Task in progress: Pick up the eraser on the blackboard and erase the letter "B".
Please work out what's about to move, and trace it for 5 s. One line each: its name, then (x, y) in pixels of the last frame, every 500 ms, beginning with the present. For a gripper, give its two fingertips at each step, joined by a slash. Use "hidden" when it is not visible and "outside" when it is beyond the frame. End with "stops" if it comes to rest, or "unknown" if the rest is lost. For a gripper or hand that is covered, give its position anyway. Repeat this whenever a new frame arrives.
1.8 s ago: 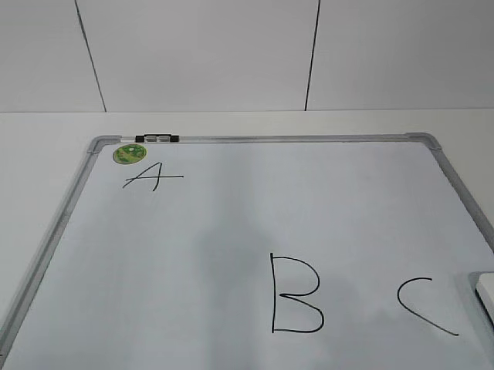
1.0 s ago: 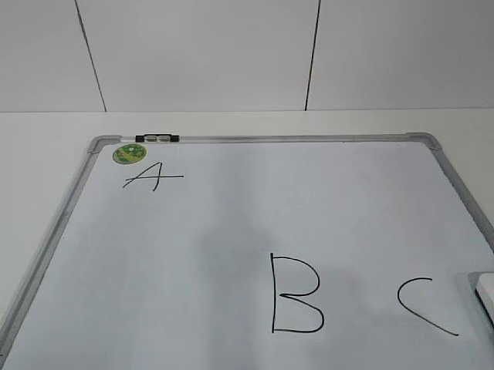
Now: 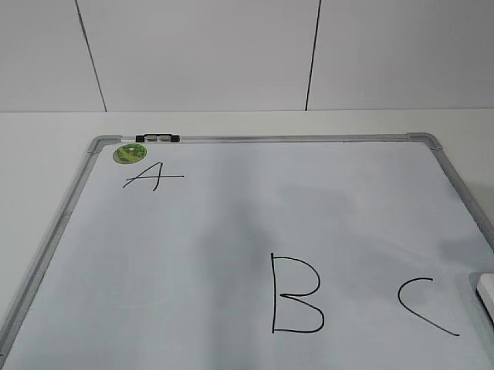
left gripper: outside outside outside outside outside (12, 205)/(27, 207) (34, 216)/(52, 217) (42, 225)/(60, 226) (48, 226)/(60, 226) stops

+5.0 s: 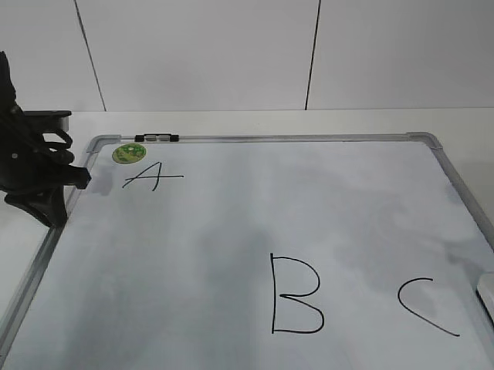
white board eraser: (492, 318) (492, 318) (492, 318) (492, 318) (492, 318) (492, 318) (492, 318) (492, 318) (492, 317) (492, 307) (487, 286)
right gripper: outside outside outside outside outside (489, 314)/(492, 308) (492, 326)/(492, 315) (492, 332)/(492, 318) (492, 334)/(492, 318) (492, 319)/(492, 304) (473, 291)/(492, 277)

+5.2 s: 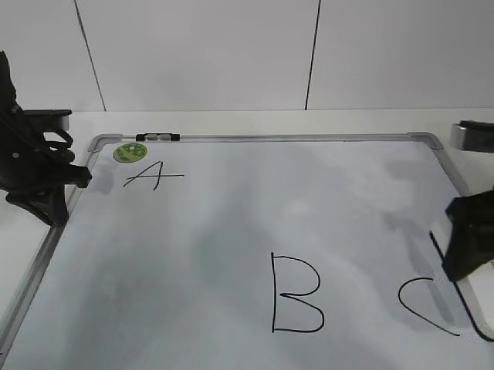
white board eraser: (481, 278) (401, 279) (336, 279) (314, 288) (270, 328) (278, 317) (331, 263) (283, 286) (253, 299) (276, 279) (300, 258)
right gripper: (452, 281)/(492, 265) (369, 284)/(416, 262) (304, 288)/(353, 260) (283, 303)/(329, 271) (235, 357)/(282, 311) (243, 344)/(291, 302) (303, 271)/(351, 248) (252, 297)/(301, 265) (219, 311)/(269, 274) (246, 288)/(294, 259) (272, 265)/(320, 244)

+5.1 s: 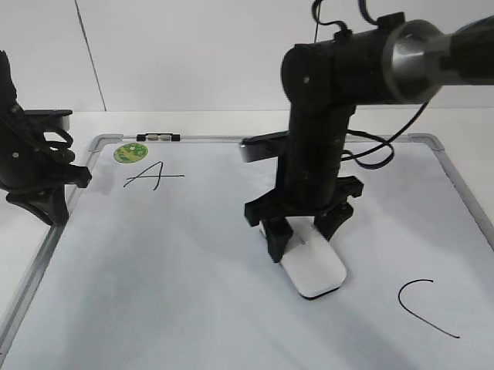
white board eraser: (303, 255) (352, 204) (401, 153) (462, 170) (483, 192) (474, 209) (471, 214) (471, 214) (470, 214) (472, 217) (472, 221)
right gripper: (276, 261)/(324, 241) (324, 209)/(376, 194) (372, 156)/(428, 148) (437, 172)/(479, 165) (458, 194)/(492, 185) (448, 212)/(492, 201) (445, 218)/(492, 205) (445, 218)/(492, 205) (443, 217)/(492, 204) (447, 221)/(492, 208) (446, 225)/(492, 211)

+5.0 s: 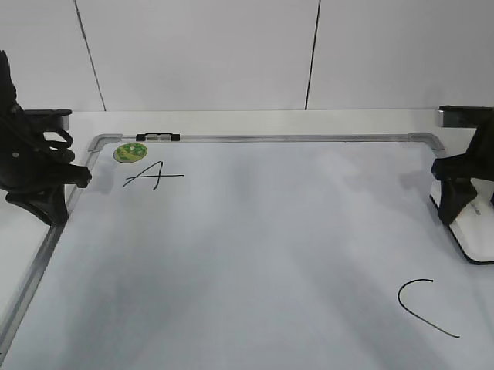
left gripper: (52, 225)/(61, 224) (52, 225)/(61, 224) (52, 225)/(61, 224) (52, 224)/(61, 224) (46, 209)/(61, 209) (41, 194)/(61, 194) (39, 186)/(61, 187) outside outside outside outside
right gripper: (446, 225)/(492, 211) (446, 227)/(492, 213) (440, 227)/(492, 220) (439, 188)/(492, 191) (454, 156)/(492, 159) (470, 125)/(492, 127) (478, 108)/(492, 110) outside outside outside outside

